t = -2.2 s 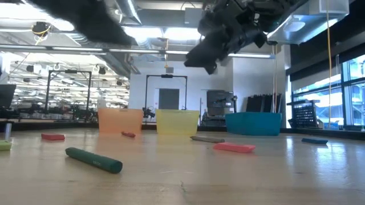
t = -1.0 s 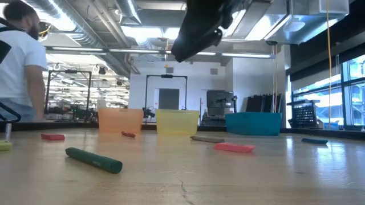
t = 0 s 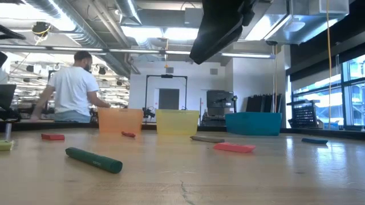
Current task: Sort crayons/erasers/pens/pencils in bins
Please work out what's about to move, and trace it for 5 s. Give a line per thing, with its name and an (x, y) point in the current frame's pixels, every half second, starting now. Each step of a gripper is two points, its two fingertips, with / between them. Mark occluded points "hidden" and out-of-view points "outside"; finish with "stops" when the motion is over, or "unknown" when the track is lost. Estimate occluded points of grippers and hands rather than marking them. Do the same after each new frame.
thin black pen: hidden hidden hidden hidden hidden (73, 22) (109, 7) (113, 9) (133, 31) (165, 65) (184, 58)
robot's left gripper: outside outside outside outside (35, 85)/(35, 85) outside outside outside outside (121, 49)/(128, 42) (107, 64)/(114, 61)
robot's right gripper: (193, 60)/(197, 64) (163, 69)/(171, 78) (169, 84)/(176, 96) (168, 74)/(175, 88) (170, 70)/(174, 84) outside/(145, 9) outside outside (156, 61)/(157, 62) (165, 72)/(167, 73) (180, 56)/(181, 56)

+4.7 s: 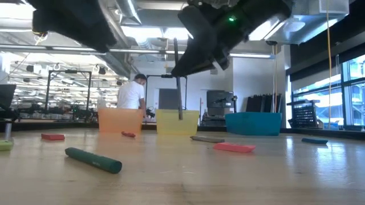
thin black pen: (178, 79) (202, 61) (234, 79) (242, 102) (245, 107) hidden hidden hidden hidden hidden hidden
robot's left gripper: (108, 51)/(115, 46) (111, 67)/(118, 64) (107, 56)/(112, 51) (121, 47)/(127, 43) (154, 56)/(160, 54) (152, 70)/(158, 72) (143, 106)/(147, 107) (137, 86)/(135, 81) (115, 64)/(110, 58) (129, 71)/(128, 66) (126, 67)/(125, 62)
robot's right gripper: (173, 76)/(174, 76) (199, 50)/(200, 51) (226, 82)/(227, 82) (246, 110)/(247, 110) (249, 115)/(251, 115) (250, 115)/(251, 114) (234, 74)/(235, 75) (249, 53)/(248, 56) outside outside outside

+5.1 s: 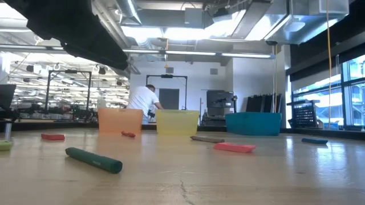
dark blue crayon: hidden hidden hidden hidden hidden hidden (263, 149) (264, 149) (260, 147) (205, 110) (179, 94)
robot's left gripper: (126, 67)/(125, 62) (126, 66)/(125, 60) (125, 67)/(124, 61) (130, 62)/(130, 54) (135, 56)/(136, 48) (134, 56)/(135, 47) (131, 54)/(131, 45) (130, 53)/(130, 43) (130, 53)/(130, 44) (131, 61)/(133, 55) (150, 83)/(154, 84)
robot's right gripper: outside outside outside outside (340, 79)/(339, 79) (246, 85)/(240, 86) (262, 131)/(258, 130) (271, 160)/(267, 155) (272, 157)/(271, 155) (215, 113)/(215, 113) (179, 89)/(180, 90)

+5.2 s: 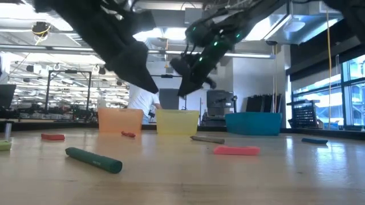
brown crayon: (208, 140) (208, 140) (208, 140) (208, 140) (208, 140) (200, 132) (182, 112) (165, 93) (162, 101) (171, 126) (170, 131)
robot's left gripper: (153, 88)/(157, 91) (154, 85)/(157, 87) (143, 83)/(145, 85) (111, 95)/(113, 100) (89, 107)/(89, 112) (90, 102)/(91, 105) (93, 104)/(94, 108) (93, 104)/(93, 108) stops
robot's right gripper: (178, 96)/(179, 97) (174, 120)/(176, 120) (170, 123)/(174, 123) (178, 103)/(183, 102) (189, 122)/(194, 118) (199, 144)/(205, 140) (200, 145)/(201, 144) (158, 97)/(160, 98) (170, 101)/(172, 101) (169, 120)/(171, 121) (166, 123)/(172, 124)

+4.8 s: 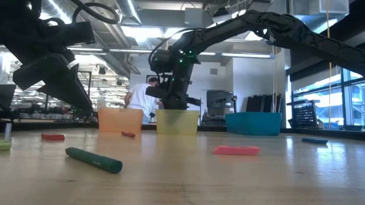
red crayon: (128, 134) (128, 134) (128, 134) (127, 135) (125, 135) (123, 135) (126, 135) (128, 134) (135, 116) (154, 97) (174, 96)
robot's left gripper: (91, 105)/(91, 110) (89, 106)/(89, 111) (86, 89)/(83, 91) (92, 22)/(90, 17) (91, 22)/(89, 16) (91, 22)/(89, 18) (95, 25)/(94, 21) (94, 27)/(93, 23) (92, 28)/(91, 25) (86, 27)/(83, 23) (78, 45)/(75, 42)
robot's right gripper: (167, 123)/(171, 124) (163, 108)/(170, 108) (130, 92)/(141, 92) (131, 129)/(142, 129) (127, 130)/(139, 130) (120, 128)/(133, 129) (123, 138)/(136, 139) (136, 143)/(138, 143) (134, 129)/(136, 129) (158, 85)/(160, 85) (171, 108)/(173, 109)

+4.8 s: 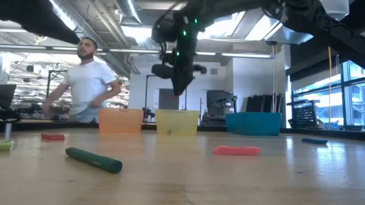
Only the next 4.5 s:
green crayon: (95, 160) (95, 160) (95, 160) (95, 160) (95, 160) (95, 160) (95, 160) (95, 160) (95, 159) (108, 149)
robot's left gripper: (79, 42)/(76, 39) (79, 44)/(76, 41) (80, 43)/(77, 40) (80, 43)/(77, 41) (75, 63)/(71, 61) (64, 62)/(54, 56) (68, 54)/(57, 48) (70, 54)/(60, 48) (68, 66)/(58, 62) (67, 68)/(57, 64)
robot's right gripper: (175, 96)/(178, 95) (176, 125)/(178, 125) (175, 126)/(177, 126) (171, 121)/(178, 122) (157, 62)/(166, 64) (126, 11)/(140, 23) (101, 58)/(123, 76) (84, 139)/(117, 136) (97, 177)/(118, 171) (124, 152)/(130, 149)

